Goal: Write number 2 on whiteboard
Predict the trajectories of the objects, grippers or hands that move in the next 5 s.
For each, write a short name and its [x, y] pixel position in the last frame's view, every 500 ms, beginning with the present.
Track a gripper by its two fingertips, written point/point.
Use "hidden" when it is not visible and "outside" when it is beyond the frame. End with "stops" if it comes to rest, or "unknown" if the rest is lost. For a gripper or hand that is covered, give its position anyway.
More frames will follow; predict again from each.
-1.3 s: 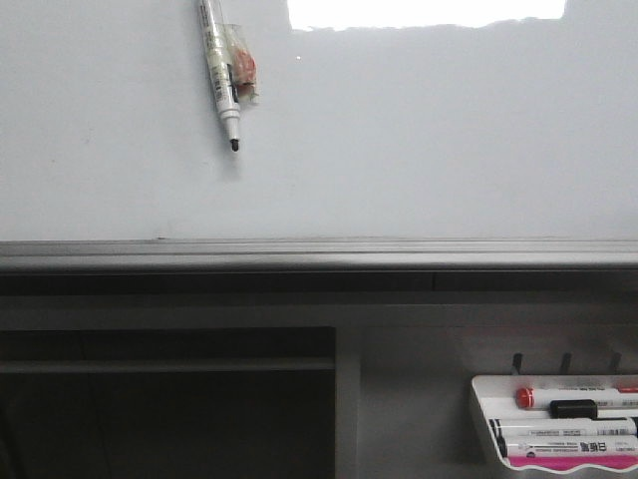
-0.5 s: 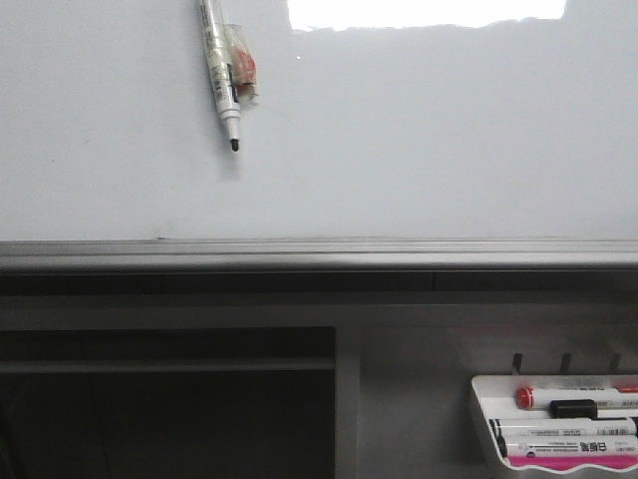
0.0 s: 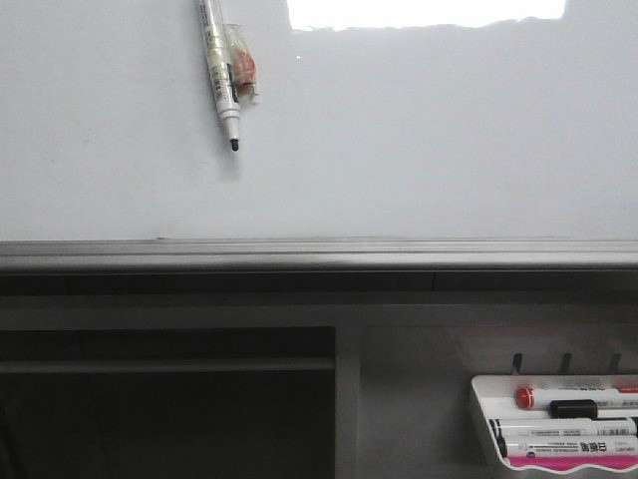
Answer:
black-tip white marker with taped red magnet: [222, 60] [222, 60] [222, 60] [222, 60] [222, 60] [222, 60] [228, 62] [251, 63] [353, 124] [448, 76] [490, 40]
left gripper: outside outside outside outside [237, 43]/[166, 66] [257, 69]/[193, 83] [249, 73]/[206, 80] [269, 71]/[230, 67] [355, 159]/[321, 118] [452, 120]/[417, 69] [502, 78]/[468, 31]
right gripper: outside outside outside outside outside outside outside outside outside [610, 42]/[596, 8] [596, 32]/[582, 3]

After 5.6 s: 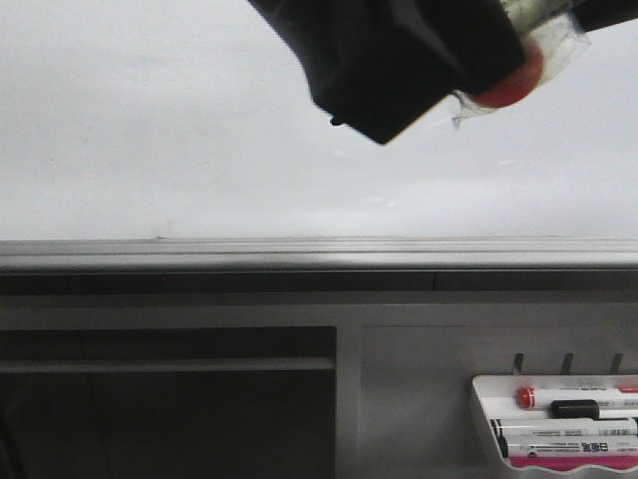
black-tip white marker with taped red magnet: [506, 25] [491, 21] [477, 17] [451, 29] [419, 50] [445, 17] [532, 0] [513, 86] [490, 141] [556, 138] [517, 25]
right gripper: [582, 22]/[568, 0] [562, 16]/[552, 0] [542, 10]/[535, 0] [503, 20]/[497, 6] [449, 40]/[443, 16] [478, 8]/[468, 0] outside [536, 118]/[533, 95] [521, 137]/[517, 113] outside [597, 30]/[581, 6]

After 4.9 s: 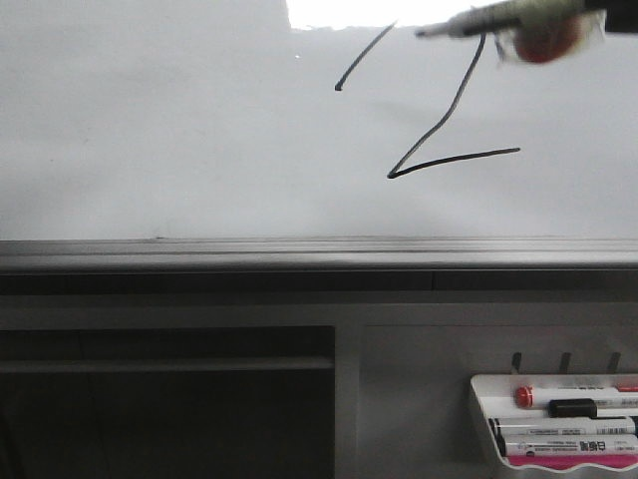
black-tip white marker with taped red magnet: [529, 15] [463, 70] [440, 72] [421, 73] [421, 75] [425, 84] [319, 31] [214, 24] [220, 42] [241, 56] [235, 55]
left gripper: outside outside outside [386, 79]/[352, 35] [418, 141]/[366, 62] [421, 161]/[377, 87] [328, 77]/[294, 33] [232, 55]/[197, 43] [238, 69]/[203, 62] [263, 80]/[220, 77] [277, 72]/[199, 82]
right gripper: [610, 22]/[593, 2] [540, 64]/[530, 22] [527, 60]/[511, 16] [517, 58]/[497, 12] [519, 61]/[499, 13] [525, 62]/[502, 16] [521, 52]/[498, 9] [538, 12]/[529, 1] [544, 3]/[538, 0] [546, 3]/[540, 0] outside

